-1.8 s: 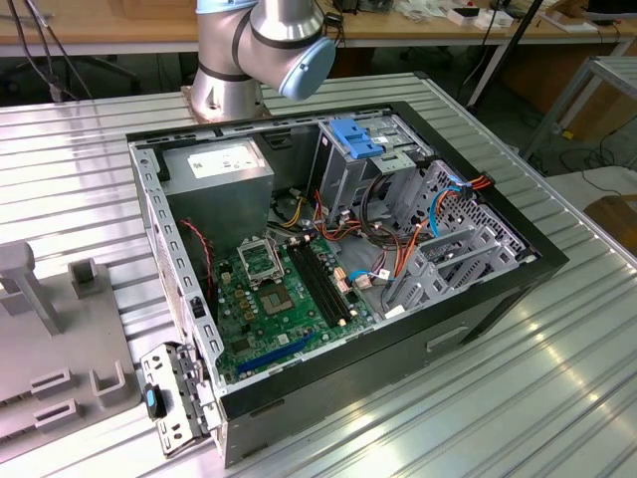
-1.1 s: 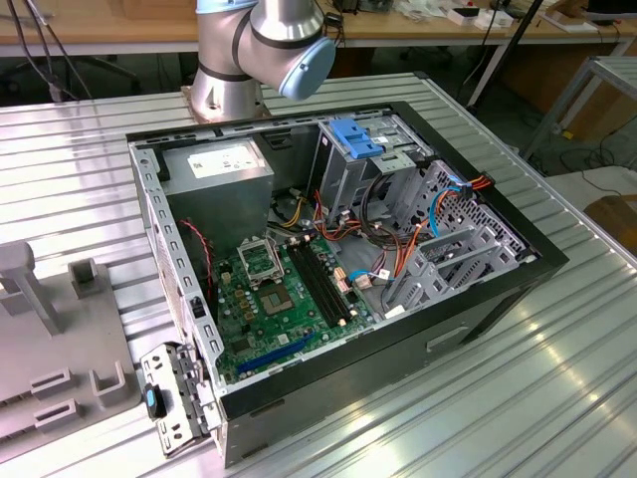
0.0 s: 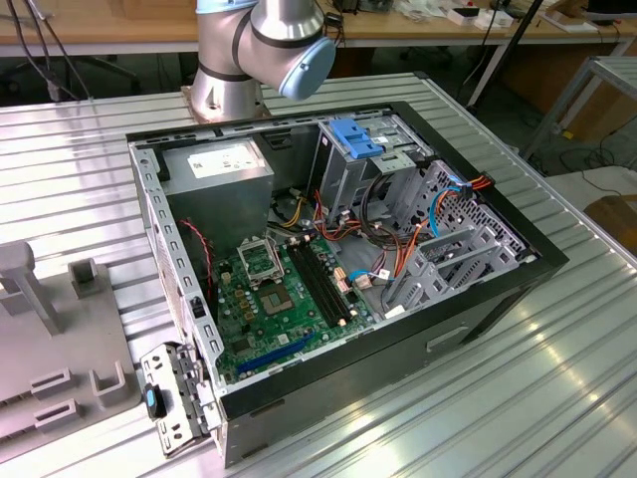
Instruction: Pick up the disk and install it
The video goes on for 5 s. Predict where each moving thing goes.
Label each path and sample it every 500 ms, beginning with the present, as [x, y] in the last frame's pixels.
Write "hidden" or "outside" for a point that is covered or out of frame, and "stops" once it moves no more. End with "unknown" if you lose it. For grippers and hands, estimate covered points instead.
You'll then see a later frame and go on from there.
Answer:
hard disk in blue caddy: hidden [1, 219] [4, 222] [10, 227] [9, 228] [8, 228] [7, 229] [5, 230] stops

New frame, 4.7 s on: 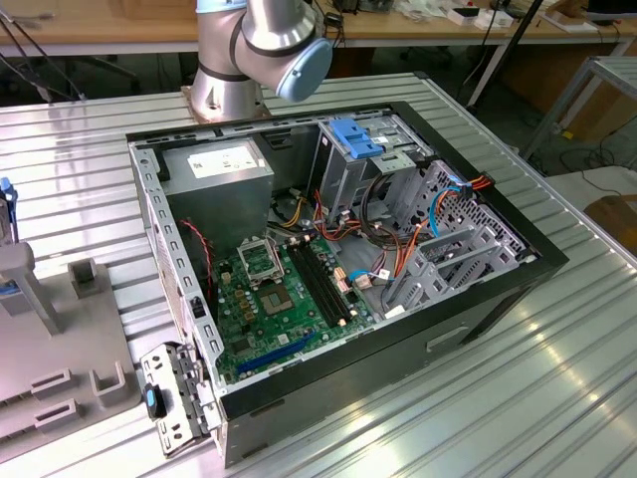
hard disk in blue caddy: [3, 233] [3, 234] [3, 234] [3, 236] [3, 247] [3, 265] stops

